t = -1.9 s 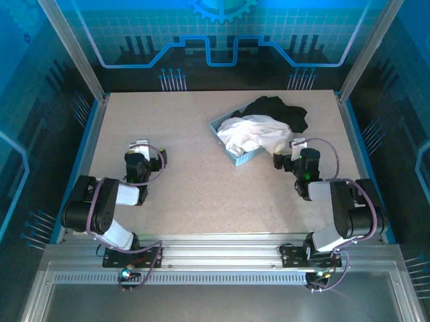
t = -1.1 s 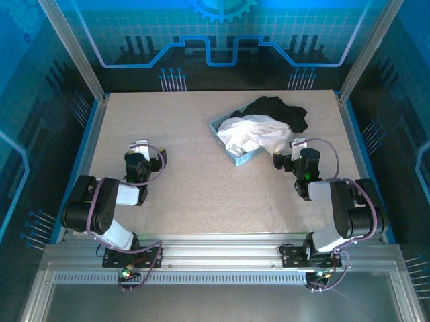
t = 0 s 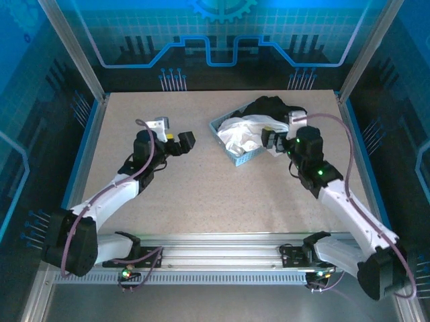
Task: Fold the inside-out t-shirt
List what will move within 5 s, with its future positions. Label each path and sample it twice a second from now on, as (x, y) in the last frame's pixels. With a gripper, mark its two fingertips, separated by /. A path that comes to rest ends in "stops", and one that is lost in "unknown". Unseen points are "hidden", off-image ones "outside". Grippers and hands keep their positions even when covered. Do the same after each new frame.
black t-shirt: (275, 114) (275, 114) (275, 114) (273, 107) (262, 81) (215, 93) (177, 129) (183, 136) (188, 142) (191, 146) (191, 146)
light blue plastic basket: (250, 131) (250, 131) (250, 131) (250, 131) (250, 131) (250, 131) (250, 131) (250, 131) (250, 131) (250, 131) (261, 125)
white garment: (255, 134) (255, 134) (255, 134) (256, 134) (256, 135) (256, 135) (256, 135) (256, 135) (256, 135) (257, 135) (267, 129)
robot's left gripper: (172, 135)/(191, 133) (179, 139)/(198, 138) (180, 143)/(199, 141) (177, 143)/(197, 142) (174, 141)/(194, 139) (128, 141)/(148, 130) (112, 150)/(132, 137) (136, 151)/(155, 141) (153, 151)/(172, 143) stops
robot's right gripper: (268, 129)/(294, 126) (254, 123)/(277, 118) (279, 106)/(302, 106) (276, 103)/(276, 103) (280, 28)/(281, 28) (209, 36)/(210, 35) (175, 73)/(175, 72) (177, 122)/(193, 112) (224, 142)/(234, 137) (226, 155)/(234, 149) (241, 145)/(244, 143)

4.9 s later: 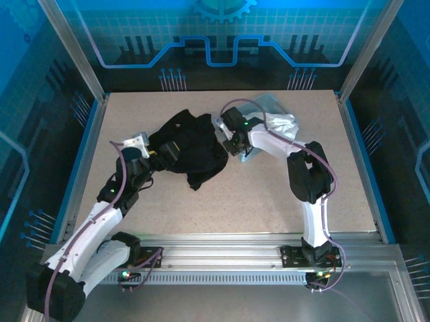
light blue plastic basket: (255, 127) (285, 117) (309, 111) (304, 120) (305, 121) (309, 119) (319, 114) (330, 109) stops
white garment: (261, 131) (293, 121) (318, 115) (314, 122) (315, 122) (318, 120) (329, 112) (339, 104) stops
robot's left gripper: (155, 152)/(174, 145) (155, 154)/(174, 147) (156, 154)/(175, 148) (162, 157)/(180, 150) (161, 155)/(180, 148) (161, 155)/(179, 149) (161, 155)/(180, 149) (162, 156)/(181, 150) (163, 156)/(182, 150) (144, 157)/(161, 145) (151, 146)/(162, 137)
robot's right gripper: (234, 148)/(236, 146) (280, 115)/(282, 114) (279, 127)/(282, 126) (290, 139)/(302, 133) (260, 113)/(274, 111) (270, 117)/(279, 117) (289, 126)/(292, 126) (308, 131)/(311, 130) (313, 126)/(327, 123) (245, 118)/(263, 108) (219, 153)/(230, 147)

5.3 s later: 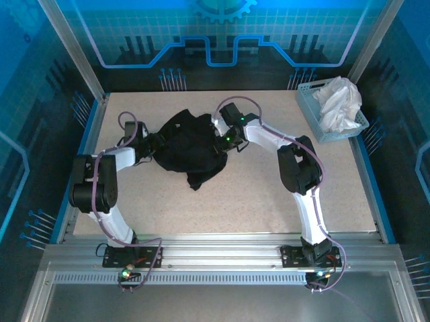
black t-shirt: (191, 147) (197, 132) (200, 134) (200, 143) (203, 143) (204, 143) (205, 142) (205, 142) (205, 141) (207, 134) (203, 136)
robot's left gripper: (158, 144)/(162, 141) (152, 113)/(152, 113) (113, 84)/(113, 84) (143, 89)/(145, 87) (140, 127)/(153, 118) (134, 151)/(147, 138) (148, 147)/(149, 147) (142, 134)/(145, 131) (145, 151)/(153, 143) (152, 129)/(152, 129) (133, 79)/(133, 79)
robot's right gripper: (218, 149)/(220, 148) (235, 114)/(235, 114) (282, 85)/(282, 85) (264, 90)/(264, 90) (233, 139)/(246, 132) (199, 189)/(209, 174) (210, 168)/(210, 168) (206, 153)/(214, 144) (203, 185)/(210, 176) (221, 141)/(221, 141) (269, 97)/(269, 97)

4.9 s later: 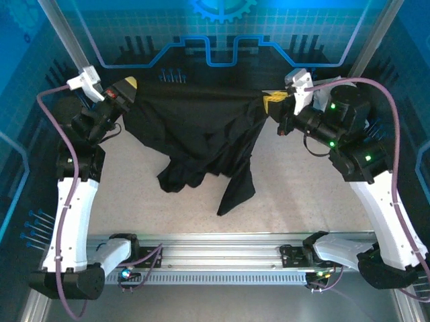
black t-shirt: (202, 134) (214, 148) (215, 160) (214, 162) (214, 162) (215, 162) (216, 160) (218, 148) (221, 136) (220, 92) (220, 64)
robot's left gripper: (133, 79)/(133, 79) (154, 89)/(154, 89) (177, 125)/(177, 125) (177, 119)/(177, 119) (167, 122)/(175, 118) (172, 152)/(182, 148) (176, 145)/(178, 144) (159, 96)/(159, 96) (120, 74)/(121, 74) (149, 36)/(149, 36) (124, 50)/(124, 50)
robot's right gripper: (267, 98)/(267, 98) (273, 90)/(273, 90) (251, 143)/(262, 139) (230, 147)/(240, 142) (234, 131)/(234, 131) (236, 119)/(236, 119) (238, 120)/(238, 120) (269, 83)/(269, 83) (331, 79)/(331, 79) (287, 44)/(287, 44) (317, 38)/(317, 38)

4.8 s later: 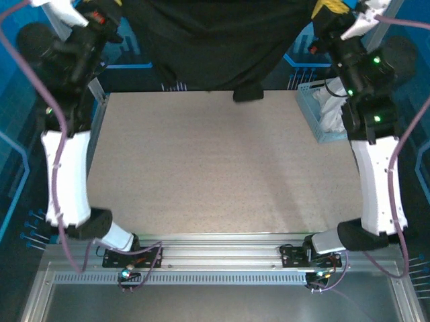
black t-shirt: (218, 35) (224, 109) (227, 141) (227, 144) (227, 144) (227, 144) (227, 145) (226, 146) (224, 146) (221, 145) (221, 140)
robot's left gripper: outside (179, 152)/(180, 152) (197, 182)/(210, 186) (230, 164)/(239, 172) (236, 165)/(242, 172) (231, 160)/(232, 160) (232, 153)/(232, 154) (226, 146)/(226, 146) (224, 139)/(224, 139) (237, 143)/(237, 143) (241, 126)/(241, 126)
robot's right gripper: (322, 0)/outside (286, 130)/(286, 130) (287, 149)/(287, 149) (292, 157)/(292, 157) (293, 159)/(293, 159) (293, 158)/(293, 158) (293, 156)/(305, 158) (235, 181)/(242, 175) (229, 167)/(234, 163) (228, 149)/(234, 144) (226, 150)/(233, 143)

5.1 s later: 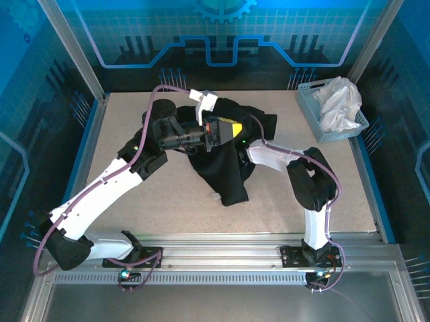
black t-shirt: (221, 139) (216, 138) (212, 136) (210, 134) (209, 135) (210, 146) (211, 156) (210, 157) (208, 155) (211, 161) (214, 167)
robot's left gripper: (241, 127)/(241, 127) (239, 113)/(239, 113) (236, 110)/(236, 110) (202, 92)/(203, 92) (167, 90)/(167, 90) (160, 103)/(160, 103) (157, 140)/(157, 140) (158, 136)/(158, 136) (151, 144)/(151, 143) (168, 148)/(182, 143) (204, 150)/(217, 152)
robot's right gripper: (227, 149)/(235, 142) (222, 147)/(231, 134) (219, 150)/(227, 137) (225, 149)/(225, 149) (224, 148)/(224, 148) (218, 137)/(218, 137) (224, 131)/(226, 129) (221, 162)/(230, 152) (230, 145)/(230, 145) (229, 145)/(229, 145) (229, 140)/(229, 140)

